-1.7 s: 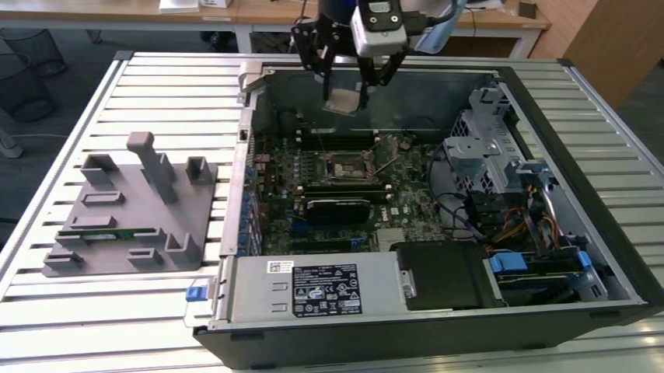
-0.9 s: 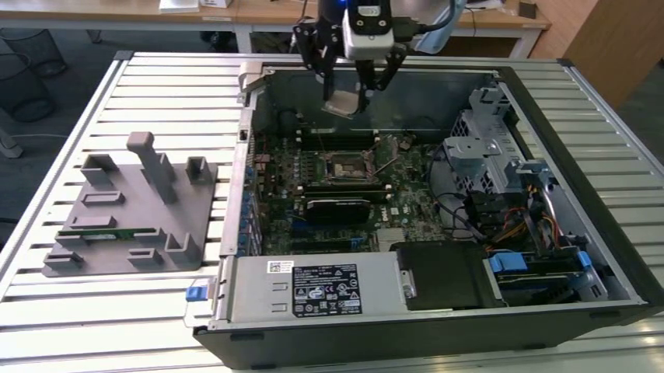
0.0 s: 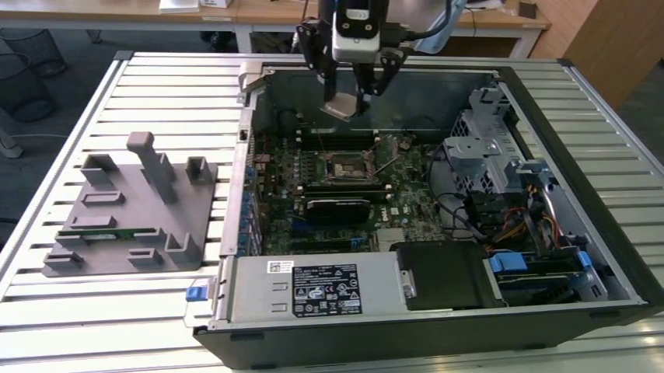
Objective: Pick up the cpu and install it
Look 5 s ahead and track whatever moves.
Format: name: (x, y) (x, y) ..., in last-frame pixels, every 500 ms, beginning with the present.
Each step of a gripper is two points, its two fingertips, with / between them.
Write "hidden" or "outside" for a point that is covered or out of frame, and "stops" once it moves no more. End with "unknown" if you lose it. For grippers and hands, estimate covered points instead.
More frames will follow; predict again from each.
gripper: (358, 119)/(332, 108) (357, 121)/(332, 108) (356, 123)/(333, 109) (356, 125)/(334, 110) (355, 126)/(335, 111) (354, 128)/(336, 111) (353, 129)/(337, 112) (352, 130)/(338, 113) stops

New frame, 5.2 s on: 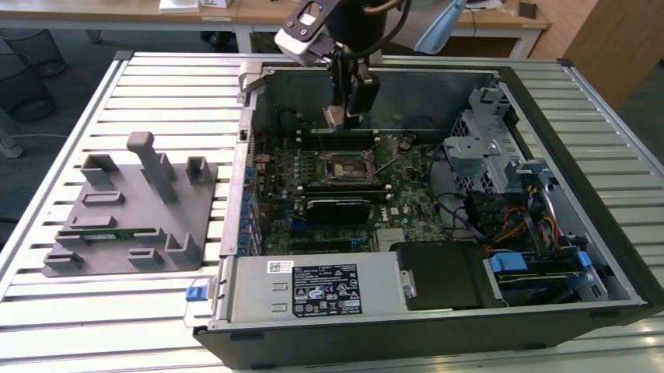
square silver CPU: (340, 116) (341, 116) (342, 117) (342, 119) (342, 120) (343, 121) (343, 122) (343, 124) (345, 127) (348, 129) (349, 131)
gripper: (349, 134)/(340, 114) (348, 133)/(340, 114) (349, 135)/(342, 116) (349, 137)/(343, 118) (349, 138)/(343, 119) (349, 139)/(343, 120) (349, 140)/(343, 121) (349, 142)/(343, 123) (349, 146)/(343, 127) stops

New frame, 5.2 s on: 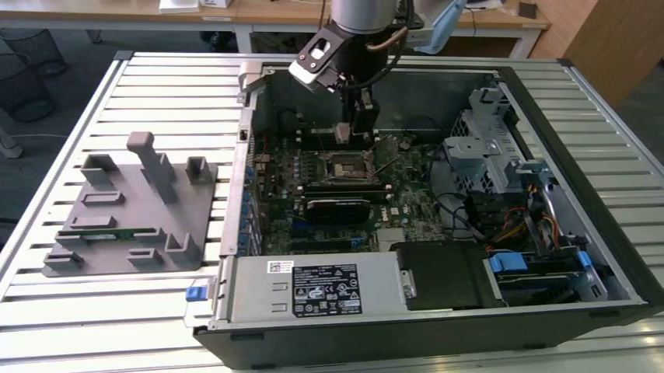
square silver CPU: (350, 132) (350, 135) (350, 139) (349, 142) (349, 146) (349, 149) (349, 152) (349, 154) stops
gripper: (354, 148)/(348, 130) (354, 151)/(348, 133) (354, 155)/(348, 137) (353, 159)/(348, 141) (353, 162)/(348, 144) (352, 166)/(347, 148) (352, 169)/(347, 151) (351, 171)/(347, 153) stops

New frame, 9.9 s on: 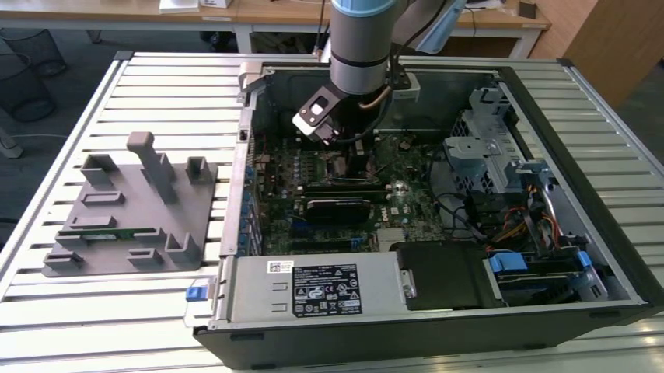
gripper: (351, 182)/(347, 164) (351, 182)/(347, 164) (351, 183)/(347, 162) (351, 182)/(347, 162) (351, 182)/(347, 162) (351, 182)/(346, 161) (351, 182)/(346, 161) (351, 180)/(347, 159) (351, 176)/(347, 162) (350, 172)/(348, 165) (349, 168)/(349, 168)

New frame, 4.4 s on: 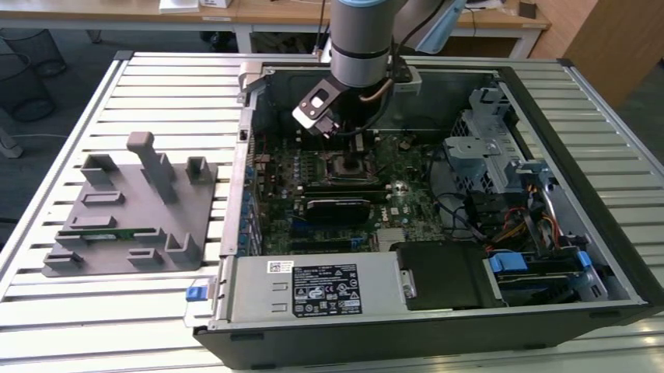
gripper: (350, 173)/(348, 165) (349, 168)/(349, 168) (349, 168)/(349, 167) (349, 167)/(349, 167) (349, 166)/(349, 166) (349, 165)/(349, 165) (350, 165)/(349, 164) (350, 163)/(350, 163) (350, 161)/(350, 161) (350, 158)/(350, 158) (351, 151)/(351, 151)

